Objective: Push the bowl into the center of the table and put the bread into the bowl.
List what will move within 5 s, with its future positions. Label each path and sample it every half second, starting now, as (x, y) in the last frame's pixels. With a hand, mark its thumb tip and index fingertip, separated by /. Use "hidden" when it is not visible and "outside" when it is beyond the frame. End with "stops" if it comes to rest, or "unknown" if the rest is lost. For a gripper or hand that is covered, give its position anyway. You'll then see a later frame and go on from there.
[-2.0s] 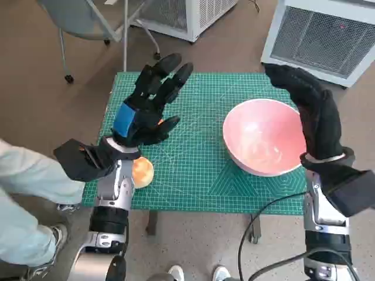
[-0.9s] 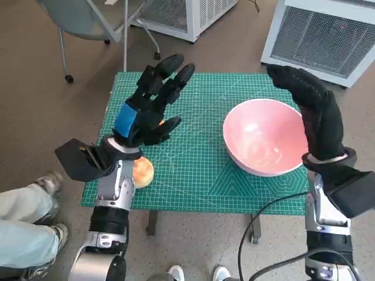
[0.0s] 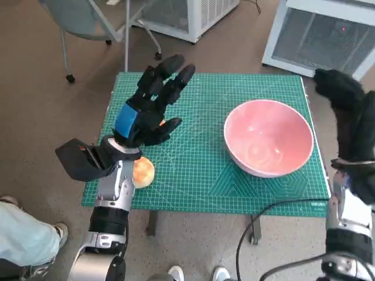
pink bowl: (267, 138) (267, 138) (267, 138) (265, 138) (255, 138) (245, 138) (233, 140) (224, 142) (219, 145) stops
left robot hand: (180, 120)/(193, 67) (181, 121)/(193, 68) (181, 120)/(192, 67) (178, 120)/(189, 67) (175, 122)/(185, 70) (170, 122)/(178, 71) (165, 121)/(171, 71) (163, 122)/(168, 72) (161, 122)/(165, 71) (157, 123)/(160, 74) (154, 121)/(153, 71)
right robot hand: (371, 94)/(319, 72) (374, 101)/(347, 85) (373, 111)/(347, 103) (360, 118)/(334, 114) (336, 113)/(310, 109) (319, 106)/(294, 105) (305, 98)/(281, 98) (294, 91)/(269, 91) (284, 90)/(260, 92) (286, 83)/(260, 83) (299, 75)/(265, 59)

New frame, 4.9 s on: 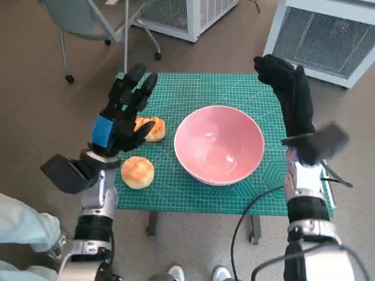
left robot hand: (154, 122)/(155, 74) (155, 114)/(145, 60) (151, 123)/(149, 68) (154, 127)/(158, 75) (157, 133)/(165, 86) (155, 141)/(163, 98) (147, 149)/(157, 110) (145, 150)/(155, 109) (146, 148)/(157, 113) (150, 130)/(159, 102) (153, 107)/(162, 86)
right robot hand: (300, 67)/(267, 57) (293, 107)/(257, 70) (294, 104)/(262, 75) (294, 103)/(265, 77) (294, 104)/(266, 78) (295, 105)/(268, 79) (295, 106)/(267, 80) (294, 107)/(268, 81) (292, 108)/(266, 83) stops

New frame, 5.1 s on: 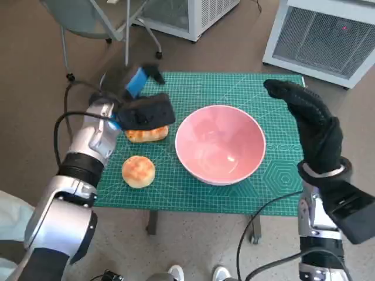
left robot hand: (154, 103)/(162, 83) (167, 103)/(178, 86) (179, 103)/(195, 90) (170, 118)/(189, 83) (156, 129)/(159, 78) (150, 140)/(156, 93) (151, 150)/(158, 106) (153, 153)/(160, 110) (152, 150)/(161, 113) (152, 147)/(162, 119) (150, 147)/(161, 121)
right robot hand: (291, 108)/(265, 84) (291, 110)/(265, 86) (291, 112)/(265, 88) (292, 113)/(266, 88) (292, 115)/(266, 91) stops

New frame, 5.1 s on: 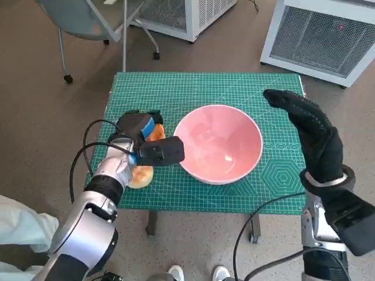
oblong ridged bread: (145, 133) (153, 118) (162, 103) (171, 87) (200, 97) (216, 121) (217, 140) (216, 149) stops
left robot hand: (150, 147)/(161, 121) (159, 133)/(170, 104) (168, 119)/(179, 87) (178, 105)/(187, 70) (202, 115)/(219, 81) (213, 136)/(238, 106) (211, 148)/(240, 113) (204, 152)/(232, 106) (181, 151)/(205, 99) (152, 149)/(168, 93) (145, 161)/(161, 108)

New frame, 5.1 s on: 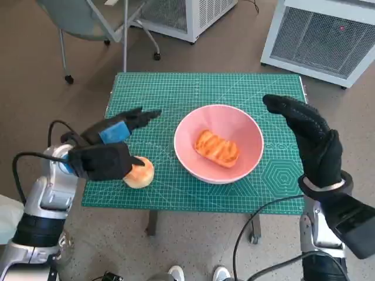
round bread bun: (138, 172) (138, 172) (138, 172) (138, 171) (141, 163) (144, 155) (146, 150) (146, 148) (162, 134) (191, 129) (211, 138)
left robot hand: (144, 164)/(161, 112) (143, 175)/(161, 126) (140, 182)/(158, 137) (137, 184)/(154, 145) (140, 177)/(154, 141) (143, 170)/(155, 138) (146, 165)/(156, 135) (146, 164)/(158, 133) (157, 149)/(173, 120) (182, 142)/(204, 114) (200, 151)/(228, 121)

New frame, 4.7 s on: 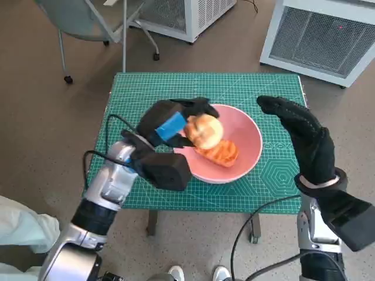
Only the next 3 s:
round bread bun: (204, 131) (216, 143) (223, 148) stops
left robot hand: (193, 143)/(218, 115) (205, 156)/(234, 124) (214, 161)/(243, 124) (216, 158)/(243, 113) (215, 139)/(231, 80) (209, 123)/(216, 49) (202, 120)/(211, 43)
right robot hand: (283, 122)/(258, 100) (285, 123)/(260, 101) (286, 124)/(261, 101) (288, 123)/(263, 100) (290, 121)/(265, 98) (291, 118)/(266, 94) (293, 112)/(267, 87)

